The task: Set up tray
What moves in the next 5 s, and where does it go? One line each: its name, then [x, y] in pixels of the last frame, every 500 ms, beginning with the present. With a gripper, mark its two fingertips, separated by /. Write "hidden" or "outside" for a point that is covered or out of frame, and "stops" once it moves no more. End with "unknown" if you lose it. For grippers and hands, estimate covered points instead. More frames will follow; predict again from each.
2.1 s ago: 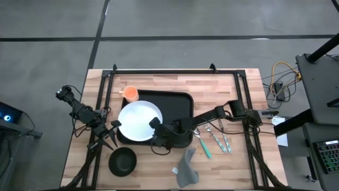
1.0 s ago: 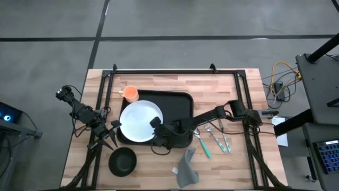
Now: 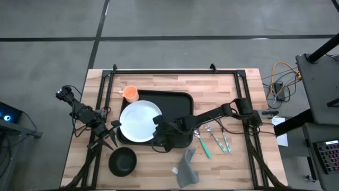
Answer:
robot's left gripper: [117, 147]/[114, 150] [117, 148]/[114, 150] [118, 148]/[115, 150] [118, 148]/[116, 151] [118, 148]/[116, 151] [117, 145]/[115, 148] [121, 138]/[119, 141] [127, 143]/[125, 146] [139, 150]/[137, 153] [139, 149]/[137, 151] [136, 153]/[134, 155]
robot's right gripper: [154, 137]/[154, 135] [167, 135]/[166, 132] [181, 129]/[181, 127] [192, 116]/[192, 113] [203, 113]/[203, 111] [207, 113]/[207, 110] stops

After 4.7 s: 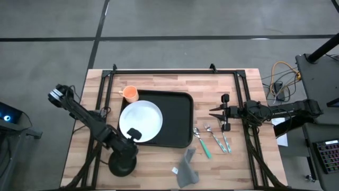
black bowl: [122, 162] [122, 162] [122, 162] [123, 163] [126, 165] [130, 160] [132, 153] [135, 141] [137, 132] [138, 129] [140, 125]
robot's left gripper: [137, 151]/[136, 154] [136, 153]/[134, 156] [135, 152]/[134, 155] [135, 152]/[133, 154] [135, 153]/[135, 153] [139, 146]/[139, 146] [140, 142]/[140, 142] [142, 126]/[142, 126] [143, 114]/[143, 114] [143, 110]/[143, 110] [143, 110]/[143, 110]

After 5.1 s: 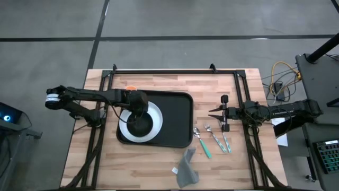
robot's left gripper: [143, 110]/[143, 110] [143, 105]/[143, 106] [143, 108]/[143, 108] [142, 108]/[142, 109] [142, 107]/[142, 110] [143, 106]/[143, 108] [147, 124]/[147, 127] [138, 167]/[135, 170] [124, 161]/[121, 164] [115, 152]/[112, 154] [112, 148]/[109, 150]

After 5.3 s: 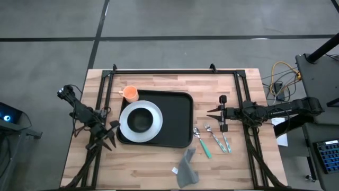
gray cloth napkin: [187, 170] [187, 170] [187, 170] [187, 170] [187, 170] [187, 170] [187, 170] [187, 170] [187, 170] [187, 170] [184, 163]
robot's right gripper: [206, 114]/[206, 112] [206, 115]/[206, 113] [205, 115]/[205, 112] [202, 117]/[202, 113] [201, 124]/[199, 118] [198, 139]/[195, 133] [194, 149]/[191, 143] [192, 152]/[189, 146] [192, 152]/[190, 148] [192, 150]/[192, 150] [184, 141]/[184, 141]

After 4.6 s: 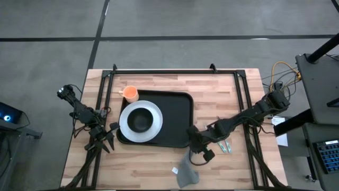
gray cloth napkin: [187, 170] [183, 161] [180, 152] [182, 142] [183, 132] [182, 124] [182, 123] stops
robot's right gripper: [191, 148]/[191, 148] [181, 140]/[181, 140] [173, 140]/[173, 140] [181, 122]/[181, 122] [183, 112]/[183, 112] [184, 105]/[184, 105] [184, 106]/[183, 105] [188, 109]/[188, 102] [186, 119]/[185, 113] [182, 123]/[180, 117] [180, 126]/[178, 120]

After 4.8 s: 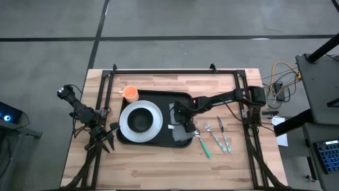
robot's right gripper: [181, 124]/[179, 119] [177, 125]/[176, 119] [176, 124]/[177, 118] [176, 123]/[176, 117] [183, 123]/[183, 117] [188, 135]/[187, 129] [187, 134]/[187, 129] [185, 131]/[188, 126] [198, 134]/[201, 129] [208, 132]/[211, 126] [205, 133]/[210, 129]

